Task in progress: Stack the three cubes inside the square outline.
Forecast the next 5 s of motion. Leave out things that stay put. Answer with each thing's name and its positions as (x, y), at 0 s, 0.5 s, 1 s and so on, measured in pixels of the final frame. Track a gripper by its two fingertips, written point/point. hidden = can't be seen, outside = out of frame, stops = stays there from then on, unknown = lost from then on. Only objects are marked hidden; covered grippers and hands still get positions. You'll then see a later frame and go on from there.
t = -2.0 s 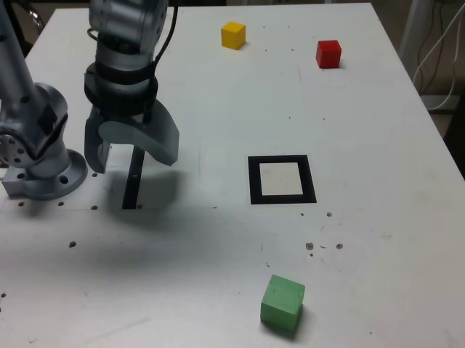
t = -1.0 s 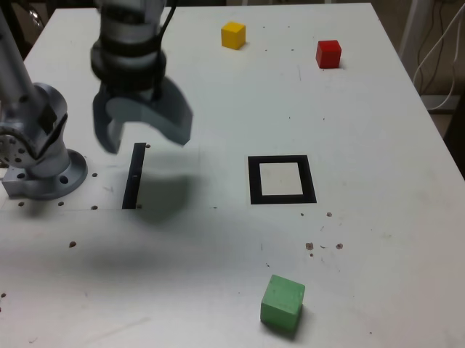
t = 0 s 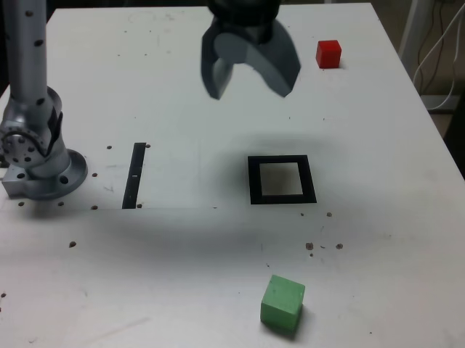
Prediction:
red cube: (328, 54) (328, 54) (328, 54) (328, 54) (328, 54) (328, 54) (328, 54) (327, 54) (323, 53) (335, 51) (347, 49)
gripper: (286, 110)/(224, 90) (321, 69)/(262, 51) (342, 52)/(285, 38) (342, 31)/(290, 24) (347, 50)/(299, 42) (348, 63)/(304, 56) (346, 71)/(311, 64) (335, 67)/(317, 63) (327, 66)/(317, 64) (331, 53)/(321, 51) (354, 65)/(341, 64)

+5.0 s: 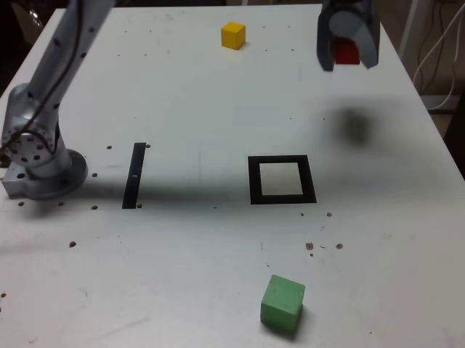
red cube: (347, 49) (275, 105) (237, 150) (255, 166) (271, 174) (275, 176) stops
gripper: (354, 65)/(341, 64) (295, 105)/(281, 104) (240, 176)/(227, 173) (261, 184)/(247, 181) (288, 198)/(261, 191) (320, 204)/(257, 185) (307, 139)/(241, 124) (274, 65)/(216, 54) (260, 17)/(208, 8) (254, 18)/(207, 8) (261, 31)/(218, 23)

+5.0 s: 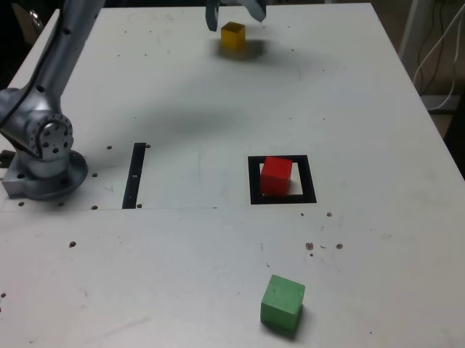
yellow cube: (233, 36) (231, 36) (229, 36) (229, 37) (240, 29) (240, 42) (233, 71) (232, 76) stops
gripper: (261, 31)/(218, 23) (254, 42)/(219, 34) (247, 49)/(218, 43) (233, 46)/(221, 44) (246, 40)/(234, 37) (261, 39)/(246, 36) (280, 71)/(242, 60) (281, 62)/(225, 47) (257, 62)/(206, 47) (257, 87)/(212, 71) (255, 89)/(217, 77)

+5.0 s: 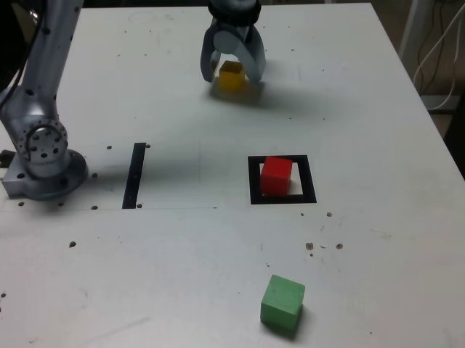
yellow cube: (232, 76) (230, 76) (225, 75) (228, 77) (241, 54) (261, 81) (269, 117) (268, 139) (271, 153) (272, 159) (273, 161)
gripper: (255, 89)/(217, 77) (251, 95)/(218, 83) (235, 91)/(216, 85) (223, 85)/(222, 84) (234, 64)/(234, 64) (252, 92)/(252, 92) (257, 124)/(257, 124) (258, 146)/(258, 146) (260, 162)/(259, 161) (288, 180)/(260, 168) (314, 187)/(254, 160)

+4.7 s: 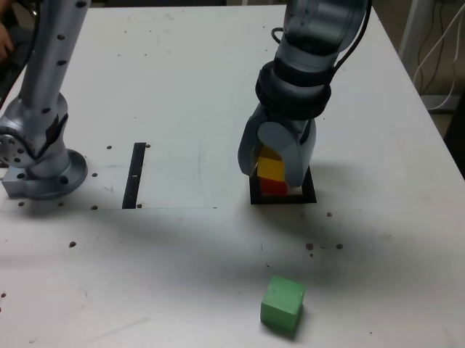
green cube: (283, 302) (283, 302) (283, 302) (283, 302) (283, 302) (283, 302) (282, 302) (277, 301) (268, 295) (267, 241) (259, 141)
gripper: (307, 189)/(259, 168) (313, 175)/(252, 150) (314, 161)/(245, 134) (324, 239)/(243, 200) (321, 299)/(241, 256) (309, 335)/(237, 295) (310, 336)/(249, 304) (315, 329)/(266, 303) (288, 319)/(257, 302) (267, 276)/(259, 272) (272, 136)/(263, 133)

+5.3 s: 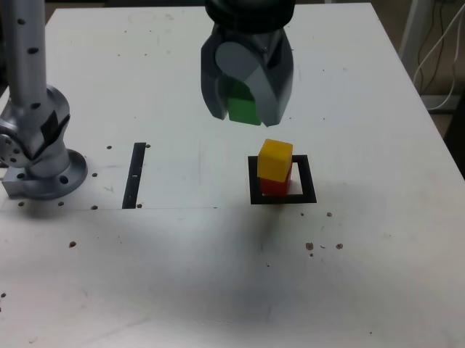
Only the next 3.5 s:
green cube: (246, 100) (259, 119) (270, 130) (274, 131) (275, 136) (275, 141) stops
gripper: (244, 113)/(237, 110) (254, 130)/(247, 128) (270, 142)/(260, 140) (272, 142)/(262, 139) (280, 154)/(259, 147) (322, 167)/(255, 143) (316, 127)/(244, 107) (227, 87)/(155, 71)

